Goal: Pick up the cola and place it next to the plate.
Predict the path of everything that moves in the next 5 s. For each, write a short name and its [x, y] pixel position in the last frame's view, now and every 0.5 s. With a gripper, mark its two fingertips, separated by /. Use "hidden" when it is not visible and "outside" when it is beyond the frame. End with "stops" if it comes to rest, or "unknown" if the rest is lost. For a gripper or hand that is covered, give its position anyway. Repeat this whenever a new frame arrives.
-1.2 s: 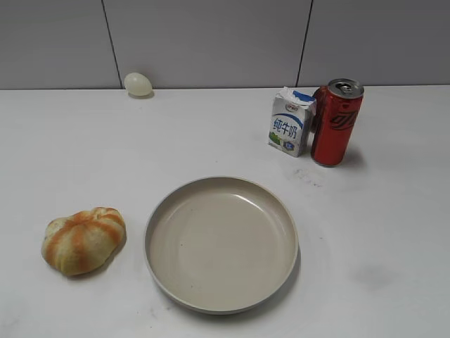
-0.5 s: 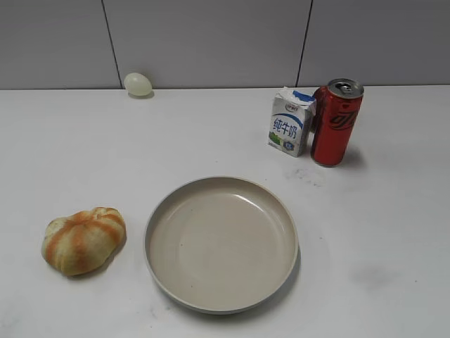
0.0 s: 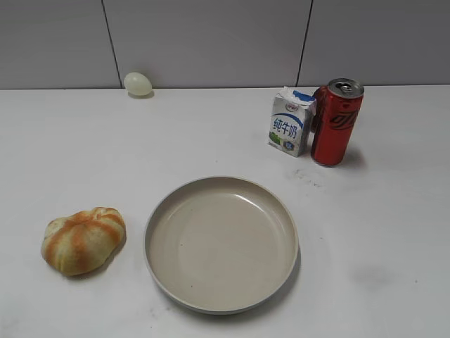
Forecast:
red cola can: [337, 123] [337, 123] [337, 123] [337, 123] [338, 124] [339, 125] [307, 106] [274, 87] [250, 106] [231, 139] [231, 141]
robot's right gripper: outside [415, 27]/outside [334, 48]/[377, 51] [326, 82]/[367, 79] [317, 102]/[356, 100] [318, 120]/[349, 118] [323, 87]/[356, 86] [255, 71]/[290, 66] [216, 117]/[248, 109] [204, 140]/[235, 132] [204, 144]/[240, 132]

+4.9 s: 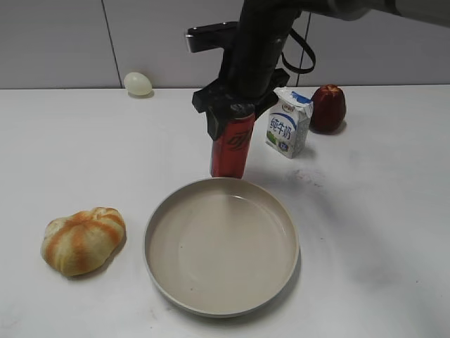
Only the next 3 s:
robot's right gripper: [207, 144]/[238, 134] [197, 107]/[235, 96] [318, 35]/[359, 33] outside outside outside [287, 83]/outside

